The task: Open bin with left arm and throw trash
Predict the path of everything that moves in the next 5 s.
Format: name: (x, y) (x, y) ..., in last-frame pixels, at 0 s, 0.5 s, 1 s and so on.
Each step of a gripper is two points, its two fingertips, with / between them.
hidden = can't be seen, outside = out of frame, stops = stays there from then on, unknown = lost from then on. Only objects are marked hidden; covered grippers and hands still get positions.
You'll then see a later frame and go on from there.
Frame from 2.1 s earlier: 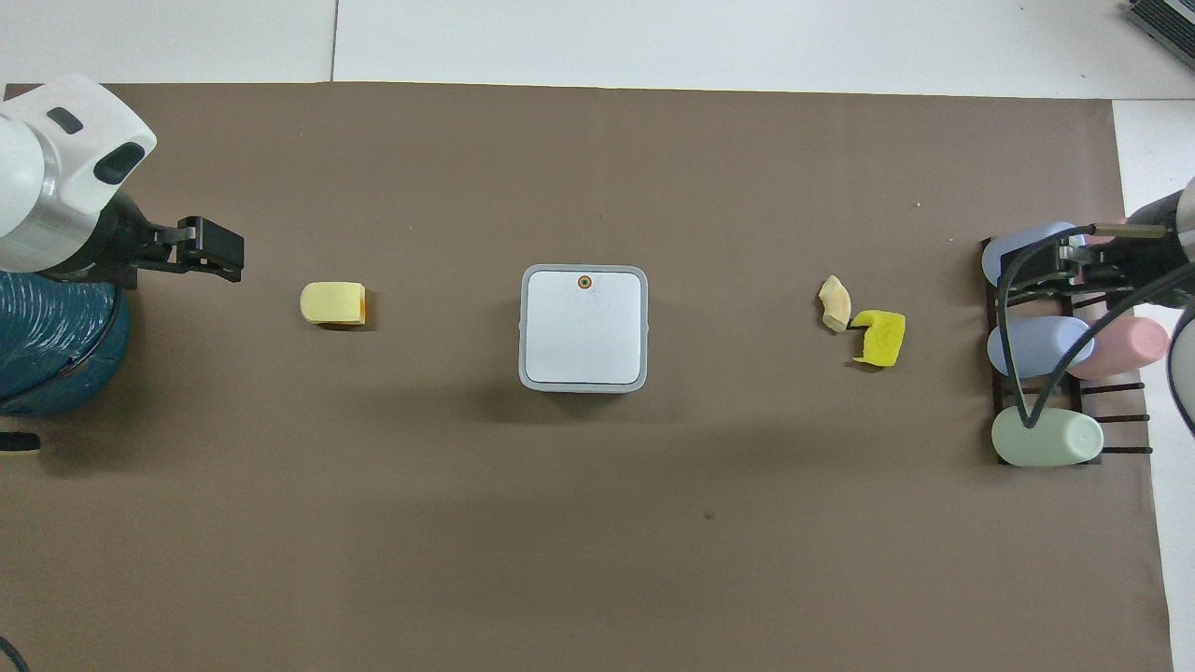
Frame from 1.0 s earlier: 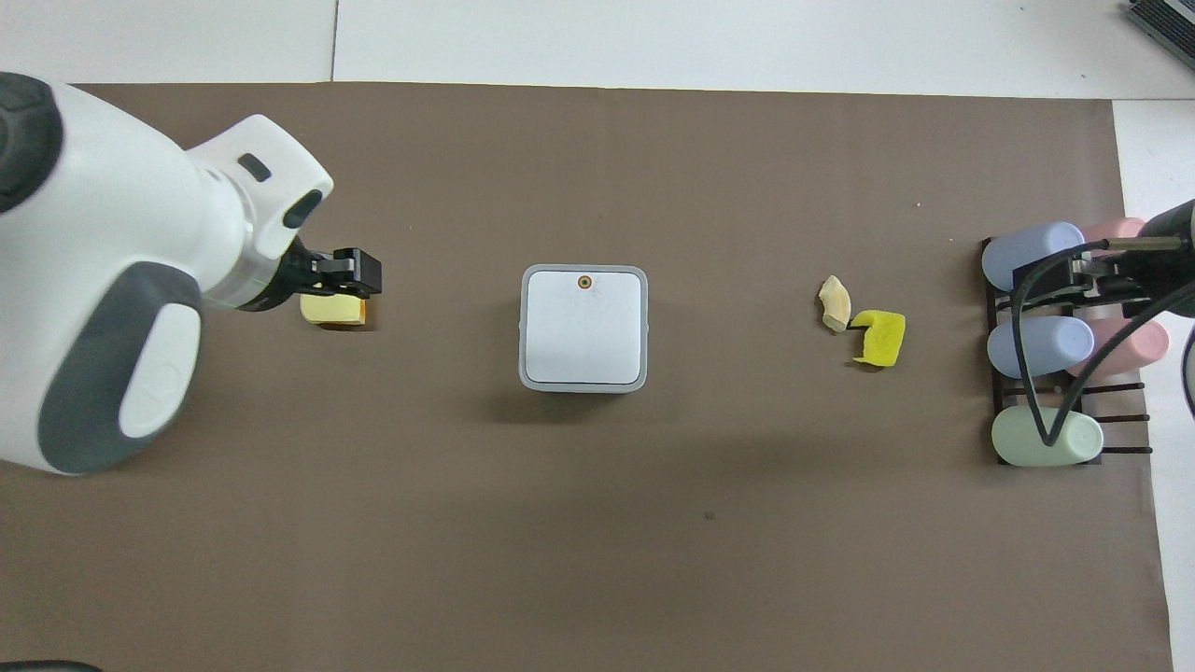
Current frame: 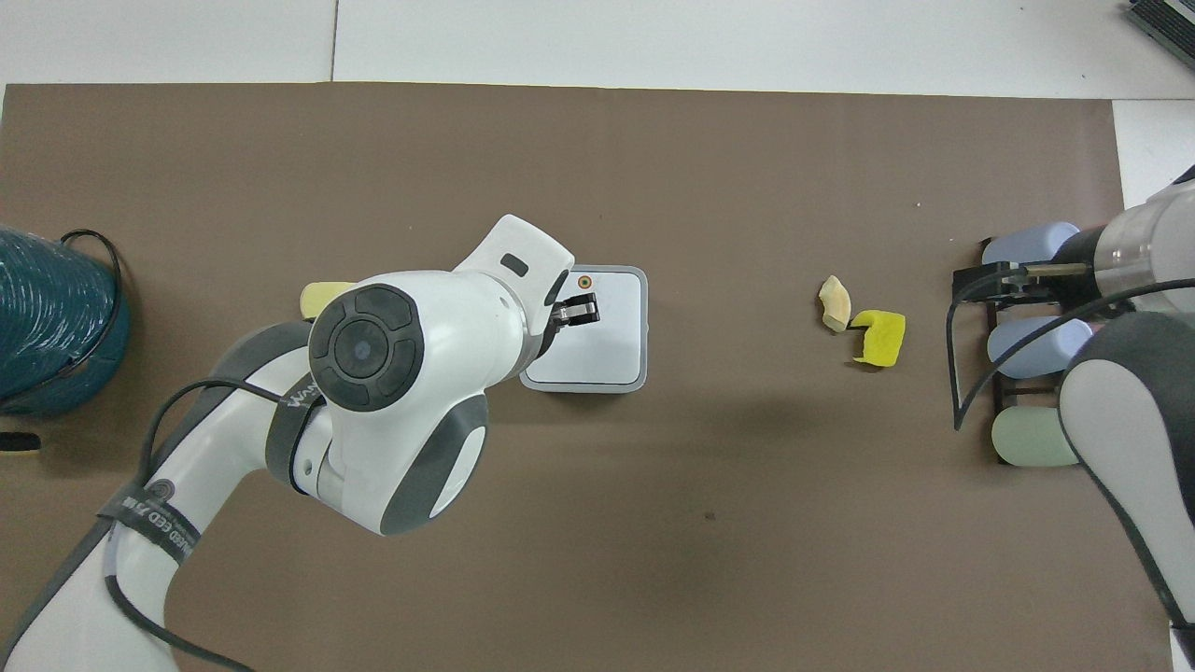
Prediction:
white bin lid: (584, 329) (584, 329) (584, 329) (583, 352) (583, 368) stops
pale yellow chunk: (334, 302) (334, 302) hidden (334, 302) (334, 302) (334, 302) (334, 302) (335, 303) (338, 303) (329, 286) (305, 286)
small beige scrap: (835, 302) (835, 302) (835, 302) (835, 302) (836, 302) (780, 278) (678, 253) (569, 295) stops
robot's left gripper: (564, 309)/(557, 311) (592, 308)/(585, 309) (588, 308)/(576, 311) (466, 257)/(453, 261) (400, 259)/(372, 264) (353, 270)/(285, 280) (361, 284)/(298, 293) (372, 294)/(312, 303) (358, 290)/(328, 294) (336, 271)/(327, 273) (308, 266)/(298, 266)
robot's right gripper: (1047, 292)/(958, 291) (937, 264)/(863, 269) (882, 260)/(816, 271) (868, 275)/(807, 288) (844, 286)/(821, 291) (798, 262)/(793, 262) (683, 225)/(680, 223) (588, 283)/(569, 271) (651, 270)/(592, 232) (850, 238)/(784, 232) (925, 311)/(863, 324)

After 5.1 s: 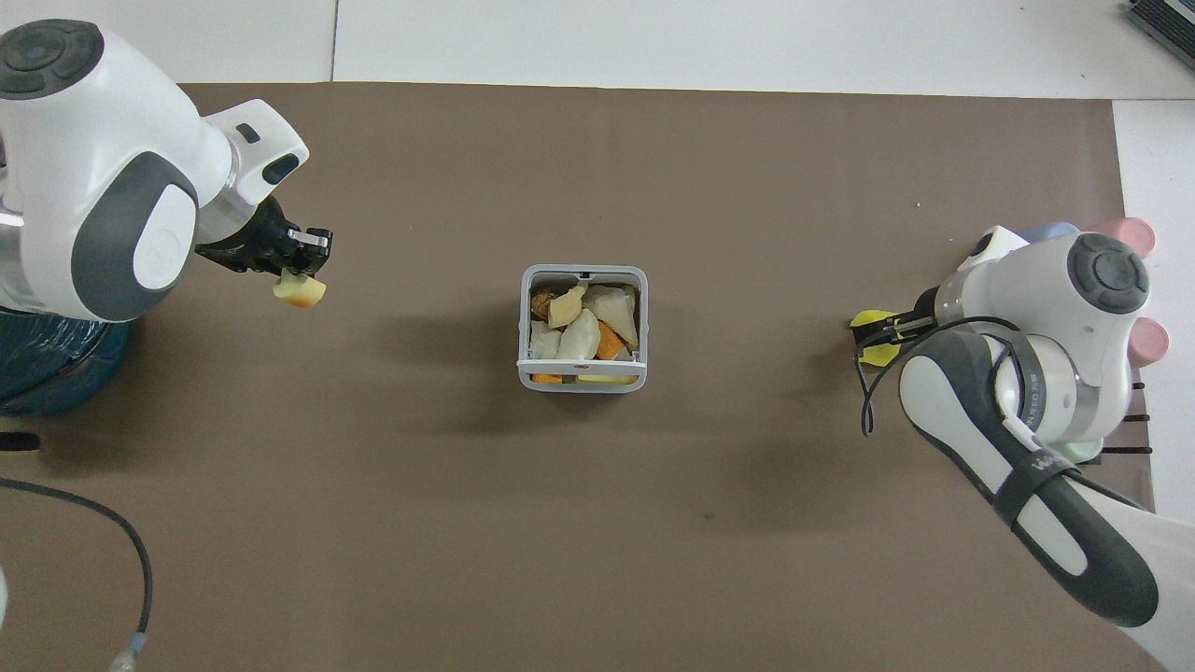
pale yellow chunk: (299, 287) (227, 301) (127, 353) (147, 335) (189, 316) (290, 301) (438, 284) (543, 283) (583, 318) (571, 336) (554, 336)
bright yellow scrap with green rind: (879, 336) (883, 336) (884, 330) (757, 282) (623, 286) (595, 304) (603, 308) (605, 310) (609, 317) stops
robot's left gripper: (305, 273)/(295, 273) (236, 284)/(224, 284) (139, 333)/(125, 333) (155, 319)/(142, 319) (189, 301)/(177, 302) (295, 277)/(283, 280) (448, 257)/(438, 262) (535, 252)/(526, 257) (584, 302)/(575, 306) (592, 310)/(563, 322) (596, 295)/(528, 324)
robot's right gripper: (922, 326)/(861, 338) (907, 337)/(866, 345) (886, 333)/(885, 333) (758, 282)/(756, 282) (615, 300)/(611, 297) (622, 314)/(580, 285) (750, 256)/(683, 230) (924, 244)/(844, 230) (1080, 284)/(980, 266) (1117, 309)/(1013, 291) (1121, 303)/(1016, 294)

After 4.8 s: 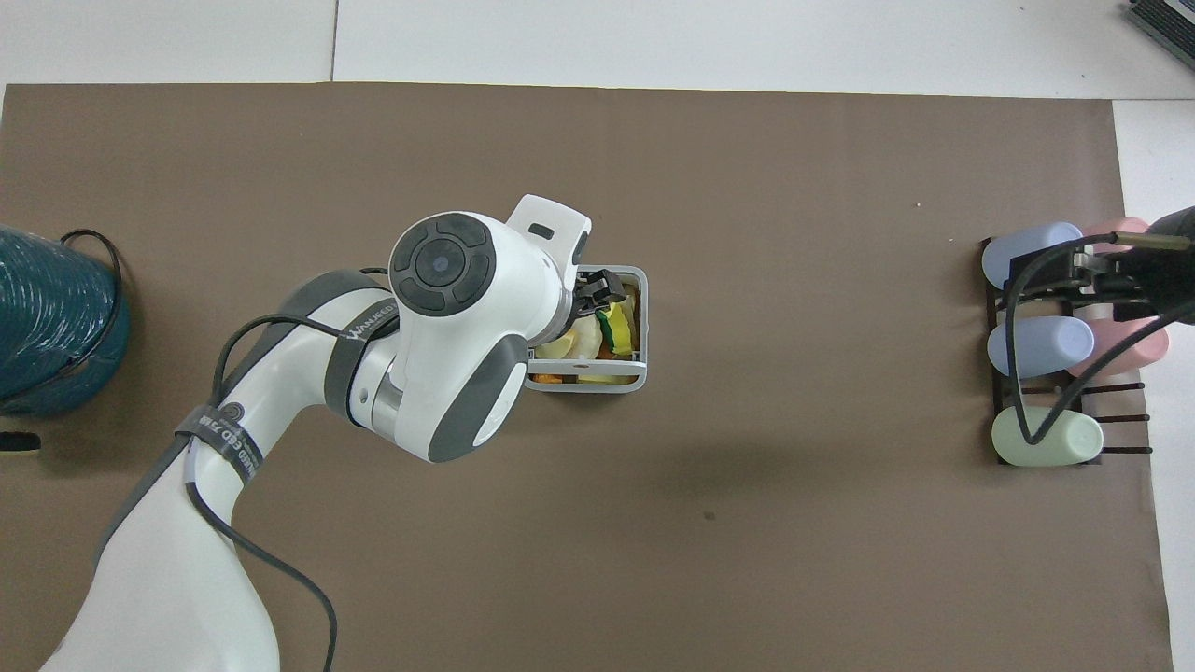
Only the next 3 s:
robot's left gripper: (601, 299)/(536, 326) (549, 284)/(479, 317) (342, 252)/(260, 275) (202, 265)/(112, 283) (157, 278)/(52, 294) (152, 275)/(45, 287) (142, 268)/(32, 269)
robot's right gripper: (1116, 307)/(1012, 293) (1126, 302)/(1022, 294) (1136, 302)/(1032, 293) (1145, 303)/(1041, 292) (1144, 304)/(1039, 293) (1140, 305)/(1036, 294) (1135, 309)/(1031, 299)

